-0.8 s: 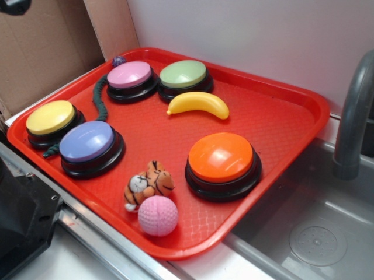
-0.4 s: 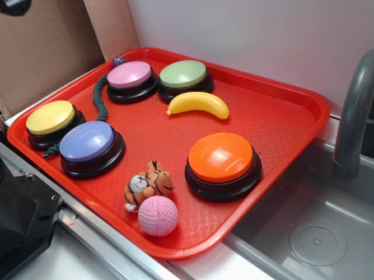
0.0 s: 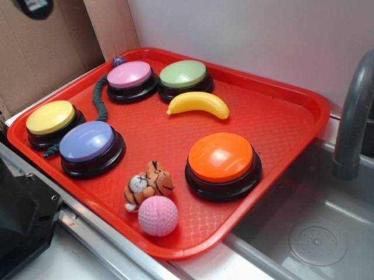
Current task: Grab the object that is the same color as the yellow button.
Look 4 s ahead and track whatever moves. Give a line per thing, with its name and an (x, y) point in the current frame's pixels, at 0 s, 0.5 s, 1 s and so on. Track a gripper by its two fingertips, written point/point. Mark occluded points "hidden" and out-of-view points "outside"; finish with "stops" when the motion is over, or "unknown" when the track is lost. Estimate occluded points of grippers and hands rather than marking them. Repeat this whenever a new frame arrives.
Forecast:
yellow toy banana: (199, 103) (199, 103) (199, 103) (199, 103) (197, 104) (194, 106) (191, 108) (172, 69) (117, 31)
robot's right gripper: (33, 6)/(51, 18) (120, 24)/(126, 44) (190, 68)/(183, 93) (213, 84)/(202, 110) (215, 93)/(203, 119) (217, 101)/(206, 127) (211, 100)/(205, 118) (188, 63)/(192, 79) (118, 31)/(136, 39)

